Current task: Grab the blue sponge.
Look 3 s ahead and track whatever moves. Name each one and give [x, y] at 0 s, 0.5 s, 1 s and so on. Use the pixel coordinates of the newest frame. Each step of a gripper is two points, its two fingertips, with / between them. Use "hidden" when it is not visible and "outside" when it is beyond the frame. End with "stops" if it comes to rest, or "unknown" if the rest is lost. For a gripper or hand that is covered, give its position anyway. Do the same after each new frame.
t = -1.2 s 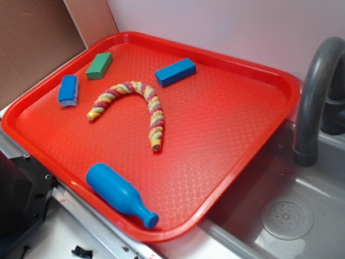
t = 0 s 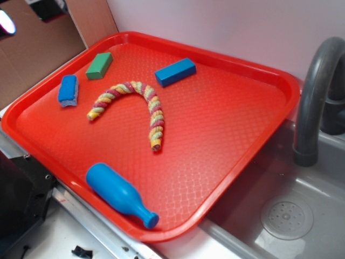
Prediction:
blue sponge: [68, 91] [68, 91] [69, 91] [71, 90] [76, 87] [67, 61] [50, 29]
robot's right gripper: [12, 31]/[55, 15] [39, 52]/[76, 37] [53, 77]/[87, 66] [65, 92]/[98, 82] [71, 92]/[95, 86] [66, 71]/[90, 66] [55, 32]/[80, 29]

